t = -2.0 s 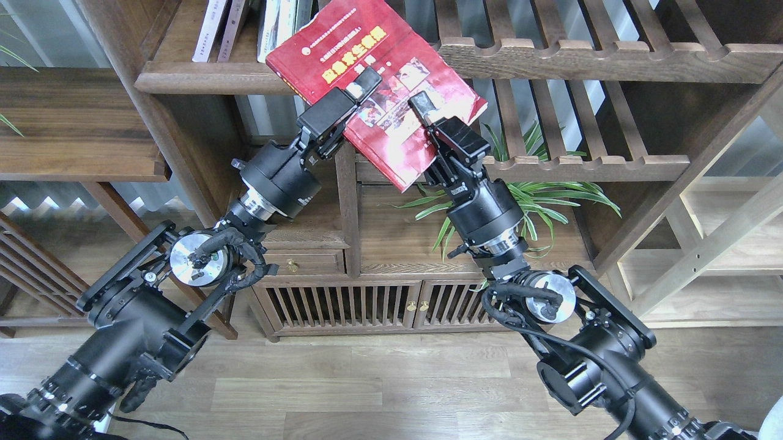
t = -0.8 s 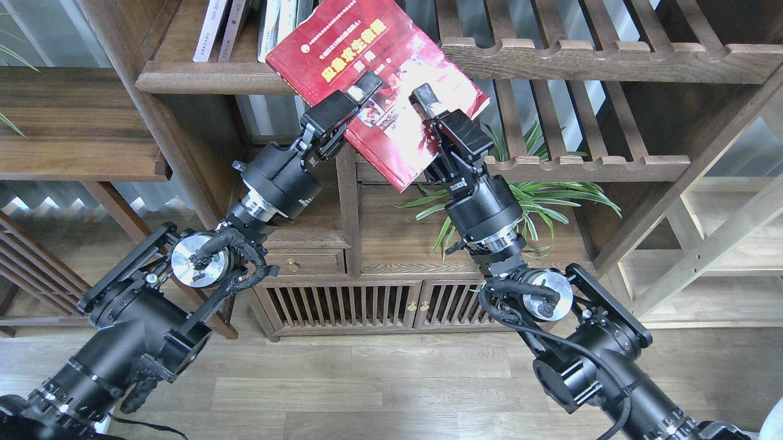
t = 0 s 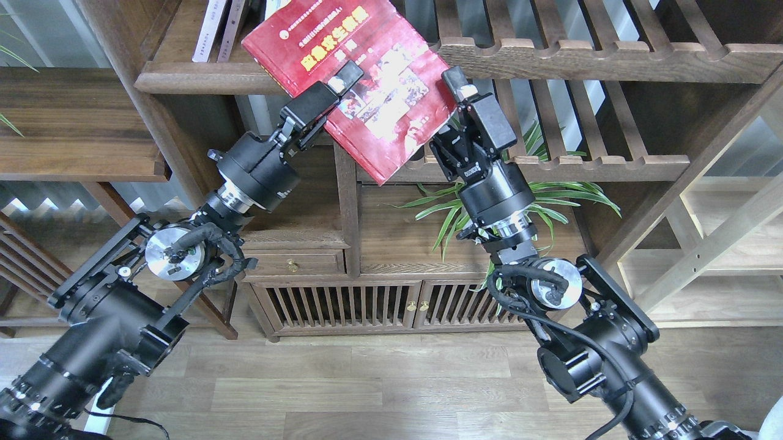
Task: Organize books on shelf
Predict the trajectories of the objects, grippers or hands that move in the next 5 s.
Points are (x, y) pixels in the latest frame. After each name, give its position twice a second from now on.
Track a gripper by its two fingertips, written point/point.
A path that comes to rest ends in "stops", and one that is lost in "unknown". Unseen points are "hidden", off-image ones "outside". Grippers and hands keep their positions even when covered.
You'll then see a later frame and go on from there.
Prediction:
red book: (354, 71) (333, 61) (275, 39) (214, 11) (173, 0) (140, 0) (120, 0) (130, 0) (152, 0) (170, 0) (180, 0)
robot's left gripper: (368, 71)/(368, 72) (348, 66)/(348, 67) (292, 32)/(292, 32) outside outside outside outside outside outside outside outside
robot's right gripper: (455, 80)/(408, 100) (492, 69)/(435, 89) (495, 69)/(436, 88) (494, 74)/(436, 94) (489, 80)/(431, 101) stops

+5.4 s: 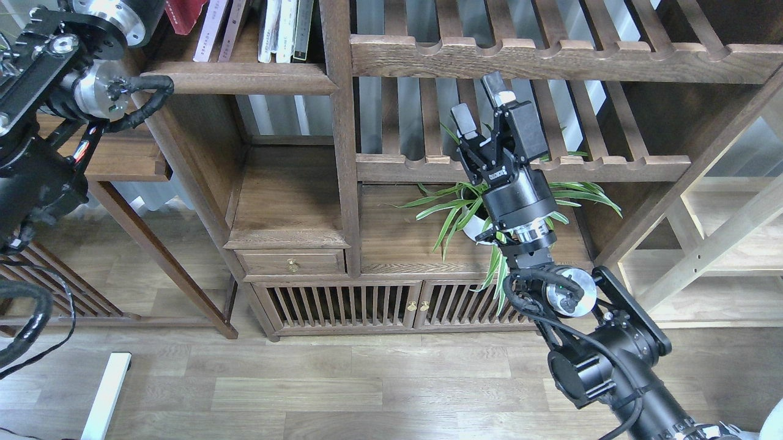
robot's right gripper: (492, 83)/(434, 103) (494, 85)/(436, 104) (493, 85)/(435, 104) (493, 85)/(435, 104) (494, 85)/(436, 104) (495, 84)/(437, 104) (498, 85)/(439, 104) (504, 86)/(446, 106) stops

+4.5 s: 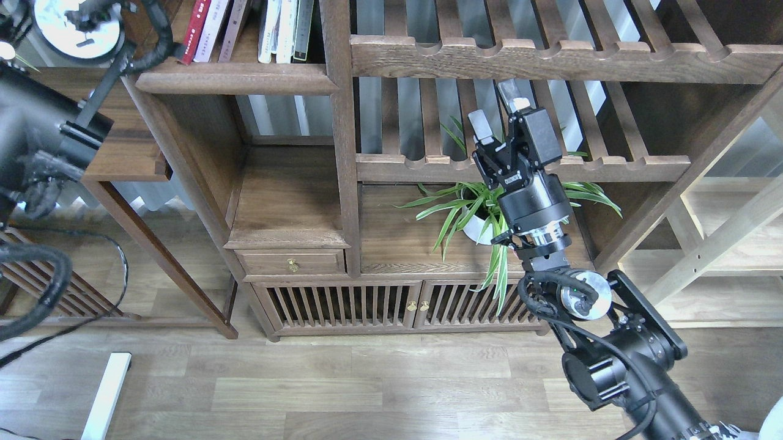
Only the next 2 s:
robot's left gripper: outside outside outside (331, 7)/(397, 59) (331, 59)/(395, 110)

